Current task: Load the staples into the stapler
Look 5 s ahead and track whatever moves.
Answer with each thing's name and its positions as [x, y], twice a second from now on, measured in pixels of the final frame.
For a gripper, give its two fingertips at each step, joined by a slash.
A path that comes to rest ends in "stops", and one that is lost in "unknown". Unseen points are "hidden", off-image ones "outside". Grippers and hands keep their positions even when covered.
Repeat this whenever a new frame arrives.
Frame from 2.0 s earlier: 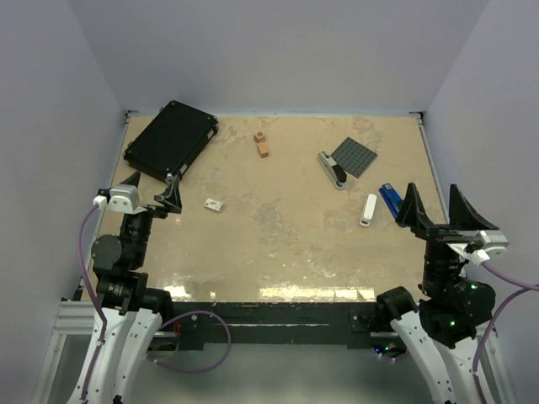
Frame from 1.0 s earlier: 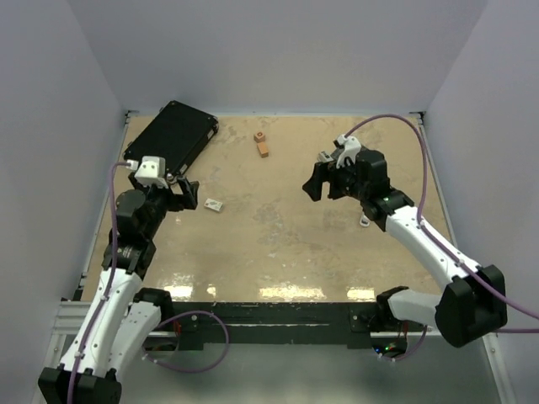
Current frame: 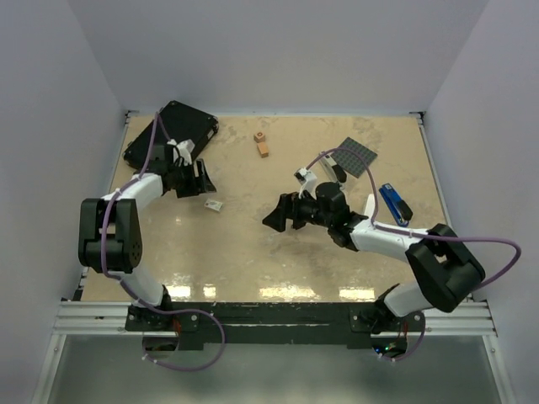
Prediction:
white staple box sleeve: [214, 205] [214, 205] [218, 206] [224, 208] [229, 210] [230, 211] [231, 212] [232, 212] [233, 211] [236, 210] [238, 210]
robot's left gripper: [199, 193]/[215, 189] [203, 199]/[214, 197] [210, 205]/[217, 203] [217, 209]/[224, 208] [220, 210]/[225, 209] [223, 211]/[225, 210] [225, 211]/[227, 211] [225, 211]/[227, 211] [225, 211]/[227, 210] [227, 211]/[229, 210] [229, 213]/[231, 212]
robot's right gripper: [263, 221]/[280, 214] [251, 221]/[267, 219] [245, 216]/[260, 216] [239, 213]/[252, 214] [236, 209]/[247, 210] [237, 209]/[243, 210] [239, 211]/[243, 212] [241, 211]/[241, 212] [243, 210]/[243, 210] [247, 207]/[247, 207] [248, 206]/[248, 206]

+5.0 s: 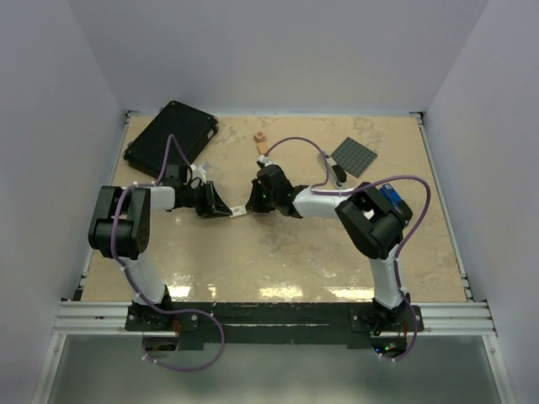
small tray of staples: hidden hidden hidden hidden hidden hidden hidden [243, 206] [247, 205] [250, 205] [256, 202]
robot's right gripper: [248, 206]/[248, 206] [248, 207]/[248, 207] [250, 206]/[250, 206] [250, 205]/[250, 205] [251, 204]/[251, 204] [251, 204]/[251, 204] [249, 204]/[249, 204] [251, 204]/[251, 204] [257, 202]/[257, 202] [260, 201]/[260, 201] [266, 198]/[266, 198]

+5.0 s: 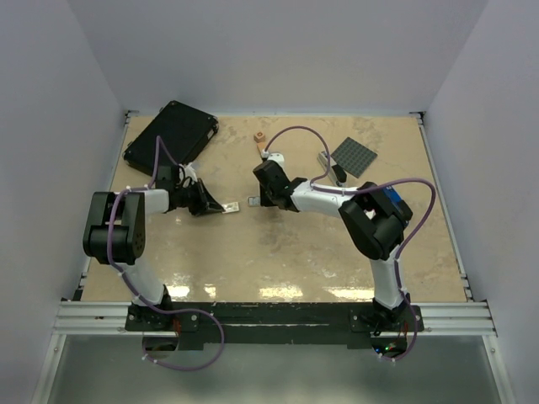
grey and black stapler: [333, 170] [333, 170] [333, 170] [333, 170] [333, 170] [323, 176] [259, 209] [243, 253] stops
dark grey studded baseplate: [354, 157] [354, 157] [354, 157] [354, 157] [360, 156] [375, 154] stops
robot's left gripper: [222, 208]/[222, 208] [211, 207]/[215, 204] [198, 203]/[213, 196] [171, 189]/[197, 185] [167, 196]/[193, 191] [171, 194]/[197, 191] [185, 186]/[211, 193] [190, 190]/[216, 204] [209, 197]/[230, 215] [254, 219]/[265, 248] [264, 235]/[265, 261]
robot's right gripper: [266, 198]/[266, 198] [266, 198]/[269, 197] [266, 177]/[283, 176] [328, 153]/[354, 155] [329, 173]/[343, 173] [325, 176]/[332, 176] [262, 220]/[267, 215] [251, 257]/[254, 250] [249, 244]/[266, 221] [304, 205]/[330, 199] [307, 208]/[332, 200]

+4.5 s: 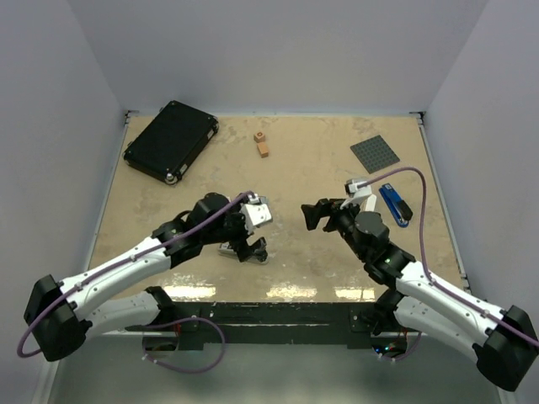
grey and black stapler: [243, 253] [243, 253] [243, 253] [244, 253] [250, 238] [261, 234] [265, 231] [267, 230] [269, 229] [273, 226] [281, 218]
robot's left gripper: [253, 217]/[264, 246] [264, 234]/[266, 261] [265, 242]/[264, 260] [264, 247]/[263, 260] [262, 240]/[262, 249] [262, 222]/[267, 230] [267, 216]/[272, 223] [266, 215]/[271, 222] [267, 216]/[272, 223] [251, 217]/[257, 224] [244, 218]/[249, 222]
robot's right gripper: [302, 205]/[329, 199] [307, 208]/[332, 200] [303, 213]/[327, 203] [301, 214]/[325, 203] [293, 222]/[315, 209] [285, 215]/[302, 206] [272, 220]/[285, 216] [278, 215]/[280, 215] [279, 216]/[280, 216] [303, 206]/[304, 206] [321, 195]/[321, 196]

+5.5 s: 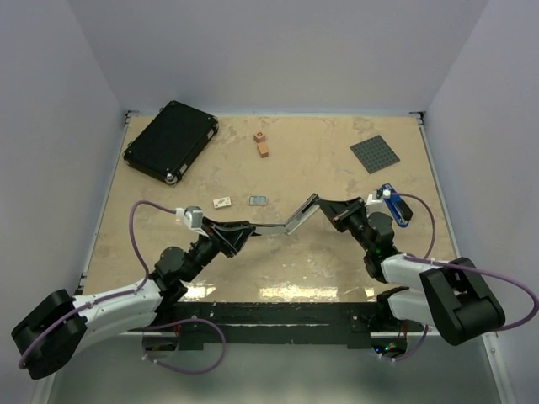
grey and black stapler: [282, 220] [281, 224] [275, 226] [255, 226] [256, 228] [257, 234] [257, 238] [251, 233] [236, 249] [229, 248] [228, 247]
robot's left gripper: [249, 221]/[253, 225] [244, 222]/[249, 226] [248, 210]/[254, 215] [234, 199]/[241, 204] [236, 201]/[242, 208] [243, 209]/[248, 216] [240, 210]/[245, 218] [192, 175]/[217, 181] [131, 179]/[168, 171] [119, 186]/[157, 175] [126, 184]/[163, 175]
robot's right gripper: [321, 201]/[321, 202] [317, 210]/[317, 210] [320, 211]/[321, 213] [316, 218]/[324, 228] [279, 232]/[287, 212] [268, 249]/[265, 232] [265, 242]/[264, 239] [259, 237]/[260, 232] [238, 248]/[239, 242] [228, 248]/[229, 242] [228, 240]/[236, 216]

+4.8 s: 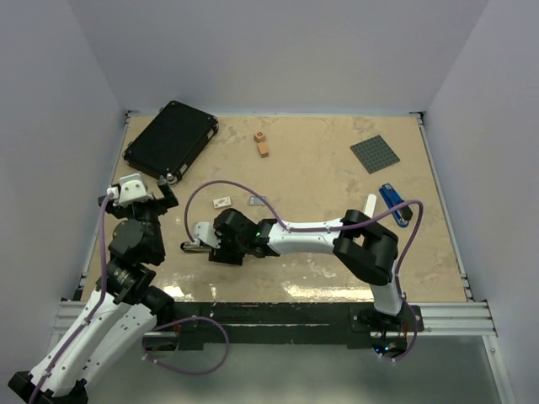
robot's left gripper: [124, 185]/[161, 176] [130, 183]/[167, 175] [134, 182]/[170, 176] [139, 181]/[174, 176] [142, 180]/[177, 177] stops
robot's right gripper: [228, 254]/[231, 233] [241, 200]/[256, 182] [244, 197]/[254, 187] [244, 199]/[249, 194] [250, 205]/[255, 200] [259, 192]/[262, 188] [265, 205]/[267, 201] [261, 205]/[262, 201] stops

